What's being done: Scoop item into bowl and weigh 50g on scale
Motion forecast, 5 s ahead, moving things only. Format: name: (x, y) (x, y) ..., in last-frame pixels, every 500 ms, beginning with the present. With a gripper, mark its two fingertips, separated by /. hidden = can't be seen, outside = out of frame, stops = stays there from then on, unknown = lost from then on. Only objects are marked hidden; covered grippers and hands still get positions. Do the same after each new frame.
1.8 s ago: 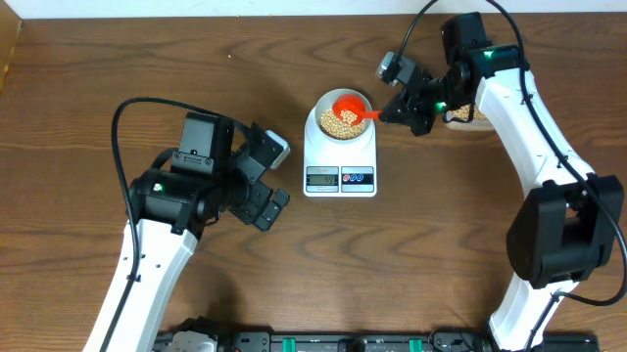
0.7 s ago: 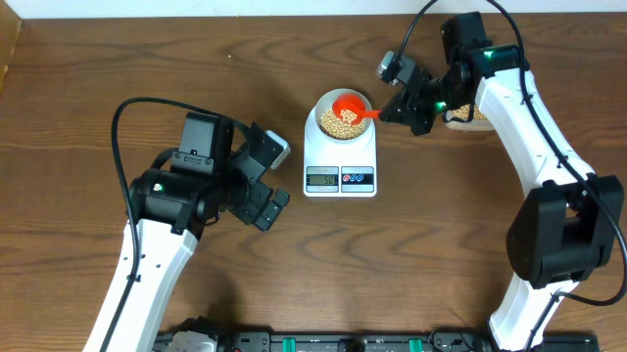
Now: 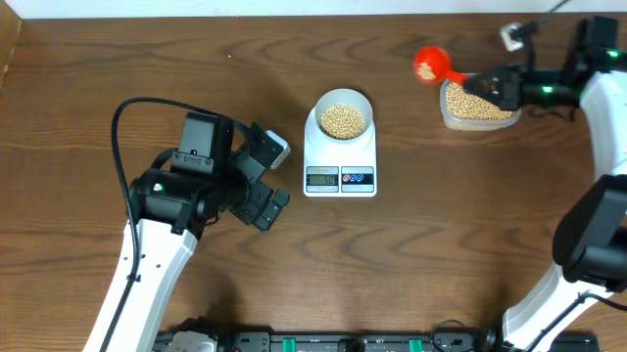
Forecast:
red measuring scoop: (448, 71) (500, 83) (515, 84) (524, 81) (449, 136) (446, 163) (444, 191) (446, 189) (452, 191) stops
robot's right gripper: (466, 85)/(466, 85) (514, 95)/(514, 95) (519, 97)/(519, 97) (520, 98)/(520, 98) (464, 142)/(464, 142) (453, 176)/(453, 176) (457, 196)/(458, 196) (464, 191)/(482, 196) (465, 190)/(496, 197) (478, 148)/(515, 153) (410, 121)/(449, 95)

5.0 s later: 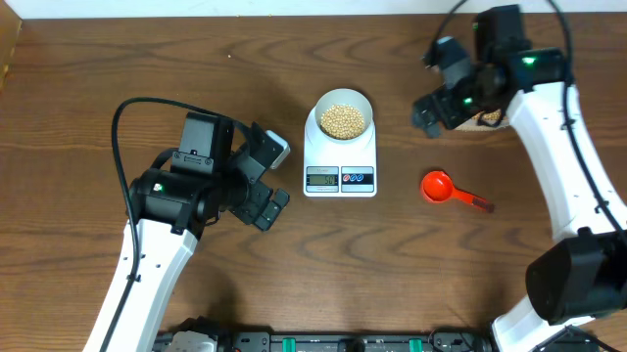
robot's right gripper: (410, 121)/(449, 95) (383, 143)/(412, 110) (376, 154)/(403, 123) (375, 154)/(405, 127) (375, 155)/(404, 128) (374, 145)/(399, 98) (384, 189)/(412, 140) (397, 218)/(437, 179) (419, 216)/(468, 195) (430, 210)/(482, 192) (430, 210)/(482, 192)

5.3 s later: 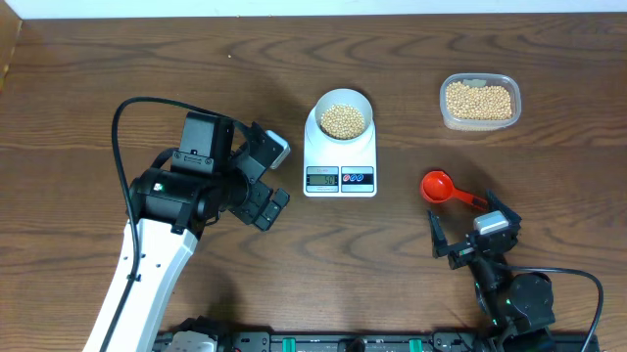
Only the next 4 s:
robot's left gripper: (246, 168)/(285, 201) (246, 168)/(285, 201) (245, 170)/(284, 203) (224, 158)/(276, 185) (221, 182)/(270, 198) (207, 195)/(255, 203) (200, 195)/(249, 201) stops

